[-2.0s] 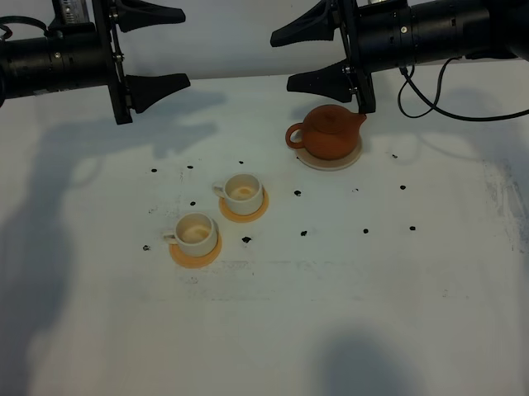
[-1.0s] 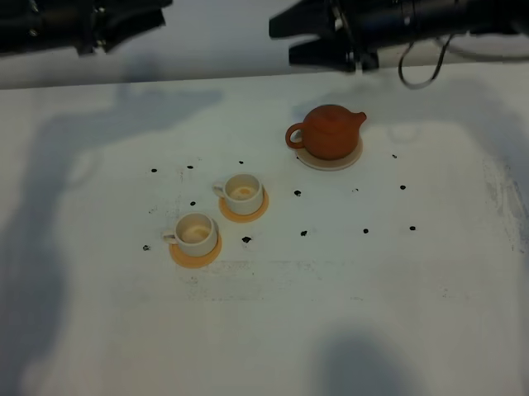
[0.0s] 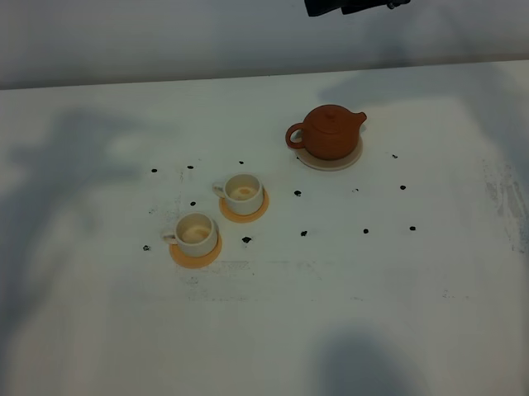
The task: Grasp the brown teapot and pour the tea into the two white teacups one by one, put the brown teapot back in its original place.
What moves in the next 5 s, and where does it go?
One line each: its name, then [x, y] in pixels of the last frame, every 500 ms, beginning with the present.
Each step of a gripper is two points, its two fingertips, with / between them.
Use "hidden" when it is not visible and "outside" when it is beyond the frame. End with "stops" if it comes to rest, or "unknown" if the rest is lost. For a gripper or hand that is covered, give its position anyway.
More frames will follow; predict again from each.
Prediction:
right gripper: [309, 0]/[309, 12] [301, 10]/[288, 31] [281, 43]/[265, 64] [263, 75]/[243, 96] [257, 78]/[237, 98] [250, 80]/[229, 99] [257, 93]/[237, 111] [251, 91]/[229, 108] [257, 91]/[236, 108] [266, 90]/[246, 106] [277, 107]/[257, 123]

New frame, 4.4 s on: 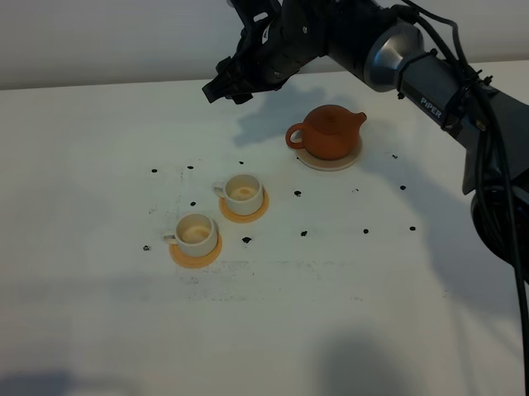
right gripper: [263, 85]/[243, 101] [274, 103]/[254, 118] [284, 120]/[265, 135] [289, 129]/[270, 144] [293, 134]/[274, 149] [297, 140]/[278, 154] [300, 146]/[281, 159] [302, 147]/[283, 160] [305, 139]/[286, 152] [311, 102]/[292, 116] [317, 66]/[298, 79]

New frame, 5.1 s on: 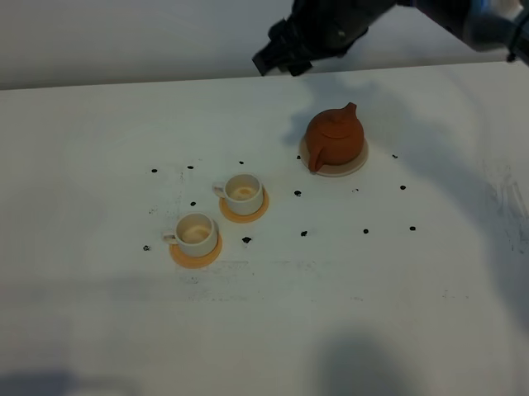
right gripper: [318, 60]/[299, 73] [312, 92]/[294, 104] [306, 125]/[289, 135] [301, 149]/[284, 159] [298, 155]/[279, 165] [300, 162]/[283, 172] [307, 161]/[289, 171] [312, 166]/[294, 176] [319, 170]/[300, 180] [326, 172]/[307, 182] [333, 172]/[315, 182]

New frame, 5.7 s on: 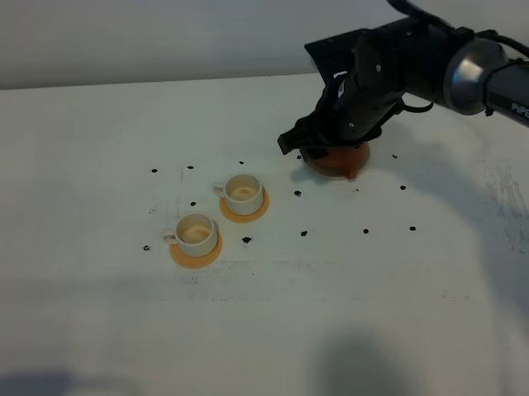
right gripper: [336, 148]/[318, 157] [373, 92]/[355, 102] [374, 111]/[356, 120] [375, 129]/[357, 139] [372, 144]/[355, 153] [369, 146]/[351, 155] [366, 149]/[348, 158] [364, 152]/[347, 161] [363, 156]/[346, 165] stops

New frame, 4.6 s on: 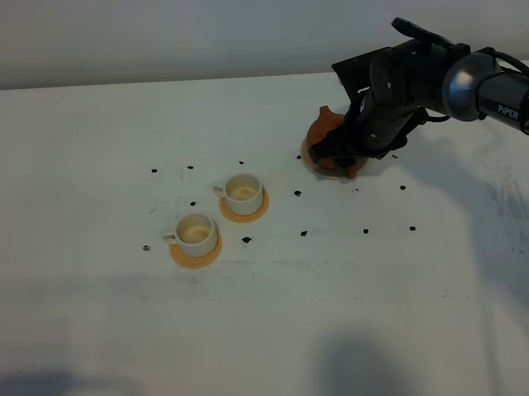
brown teapot: [336, 142] [336, 142] [336, 141] [336, 141] [337, 139] [339, 136] [341, 133] [340, 109] [322, 120] [301, 136] [285, 150]
right gripper: [363, 157]/[346, 166] [361, 157]/[347, 164] [360, 157]/[349, 162] [358, 157]/[351, 161] [358, 156]/[353, 158] [361, 152]/[356, 154] [363, 149]/[358, 151] [362, 128]/[357, 130] [348, 138]/[343, 141] [332, 153]/[327, 157] [319, 166]/[314, 170]

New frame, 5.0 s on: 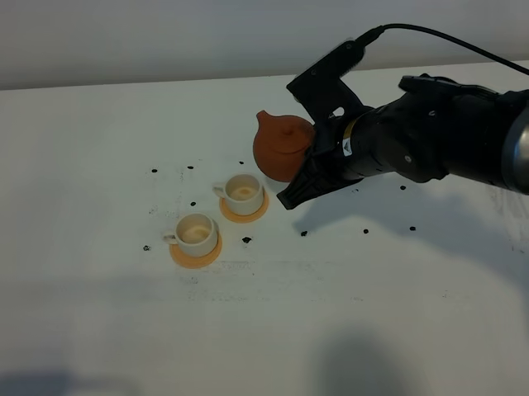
brown teapot: [285, 148] [284, 164] [280, 180] [280, 190] [281, 190] [280, 188] [280, 185] [280, 182] [280, 174] [279, 167] [278, 163]
right gripper: [319, 165]/[314, 169] [317, 179]/[312, 183] [314, 193]/[310, 198] [315, 200]/[311, 205] [318, 197]/[315, 202] [317, 191]/[315, 196] [317, 186]/[316, 191] [318, 180]/[317, 186] [318, 171]/[317, 177] [316, 162]/[317, 168] [315, 157]/[316, 163]

